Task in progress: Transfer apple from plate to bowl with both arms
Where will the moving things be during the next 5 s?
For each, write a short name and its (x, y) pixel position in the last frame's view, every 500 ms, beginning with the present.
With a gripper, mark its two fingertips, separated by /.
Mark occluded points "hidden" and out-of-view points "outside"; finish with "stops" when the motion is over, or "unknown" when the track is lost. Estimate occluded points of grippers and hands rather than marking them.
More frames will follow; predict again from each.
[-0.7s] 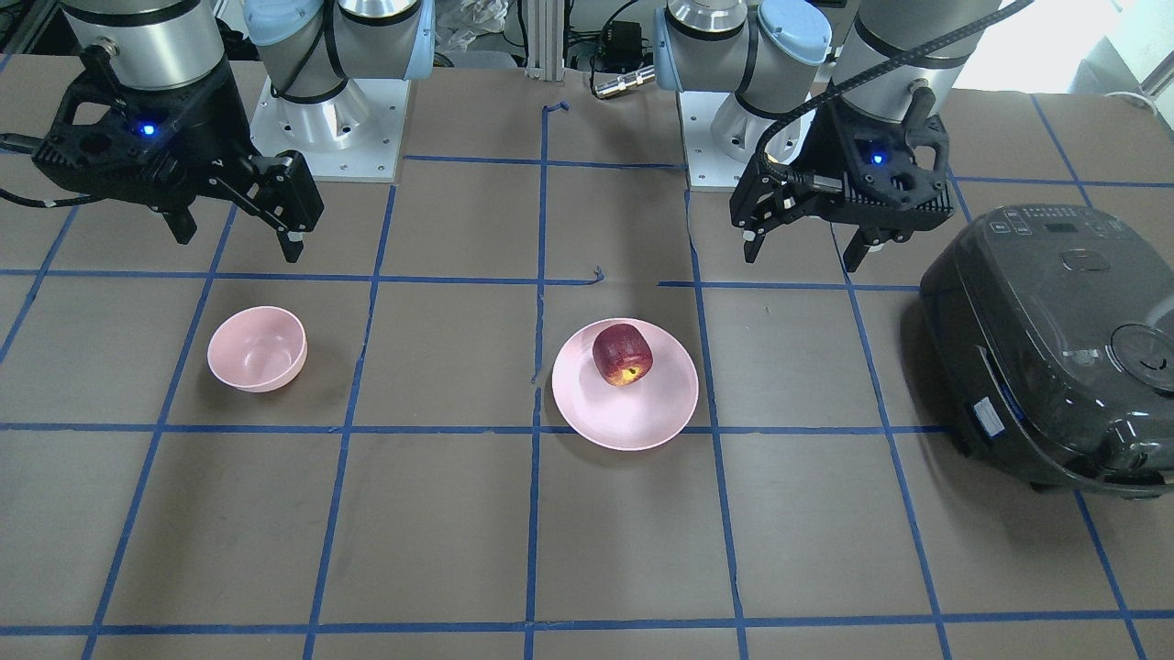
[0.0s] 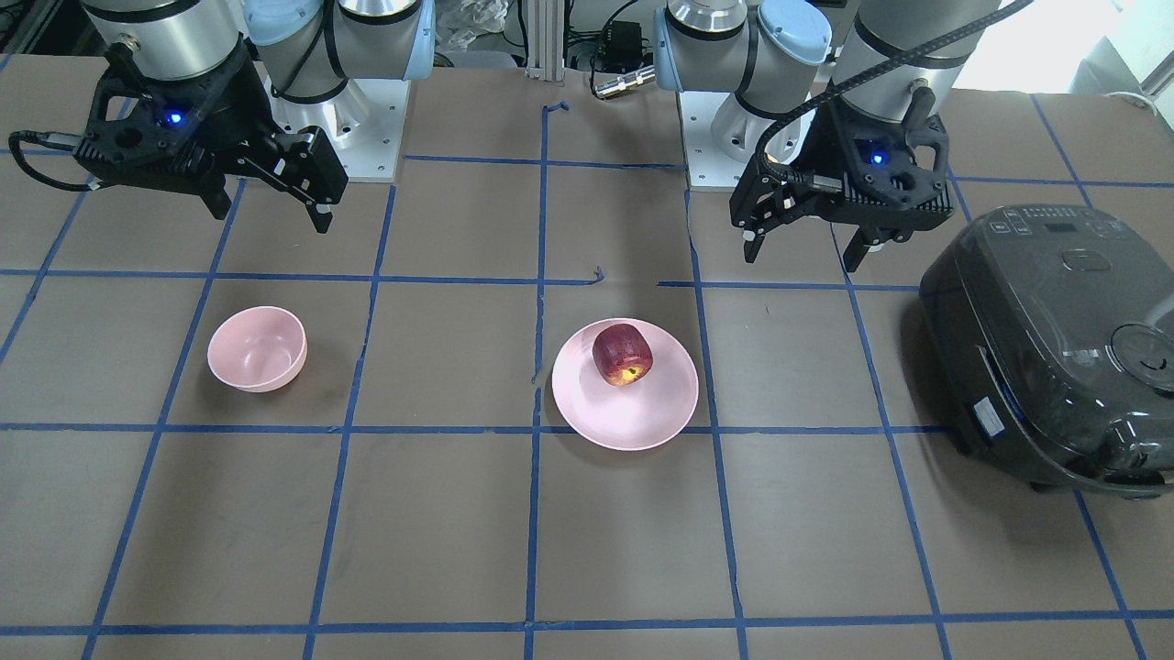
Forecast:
robot's left gripper: (842, 268)/(753, 259) (844, 267)/(755, 258) (847, 262)/(756, 253) (844, 259)/(754, 249) (838, 255)/(747, 244) (829, 257)/(740, 246) (826, 259)/(737, 248) (782, 292)/(701, 286) (693, 345)/(619, 344) (665, 362)/(600, 374) (642, 354)/(582, 369)
robot's right gripper: (322, 226)/(229, 214) (324, 226)/(231, 213) (316, 227)/(223, 214) (316, 228)/(223, 214) (315, 229)/(223, 215) (314, 232)/(221, 217) (277, 251)/(183, 234) (130, 303)/(48, 273) (176, 340)/(107, 315) (234, 342)/(167, 332) (250, 350)/(194, 343)

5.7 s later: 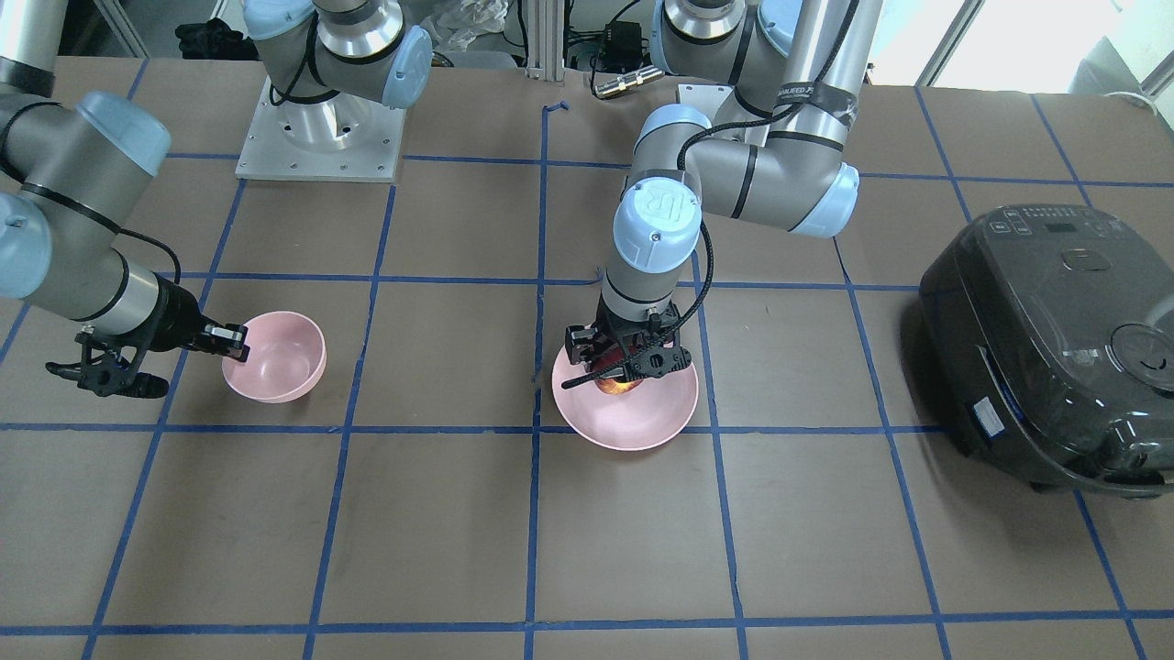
red apple: (620, 361) (607, 360) (588, 348) (563, 329) (525, 333) (488, 340) (478, 345) stops
small pink bowl: (273, 356) (390, 339) (454, 335) (479, 340) stops
robot's left gripper: (632, 367)/(583, 378) (631, 371)/(575, 380) (619, 335)/(559, 345) (583, 318)/(529, 336) (523, 309)/(479, 333) (490, 330)/(449, 355) (483, 335)/(432, 363) (485, 324)/(422, 345) (580, 237)/(499, 243) (757, 204)/(666, 196) (852, 241)/(762, 232)
robot's right gripper: (246, 354)/(243, 354) (353, 343)/(350, 343) (439, 325)/(436, 325) (456, 333)/(440, 332) (406, 345)/(346, 340) (282, 341)/(209, 330) (222, 323)/(139, 304) (238, 280)/(151, 258) (277, 265)/(186, 249) stops

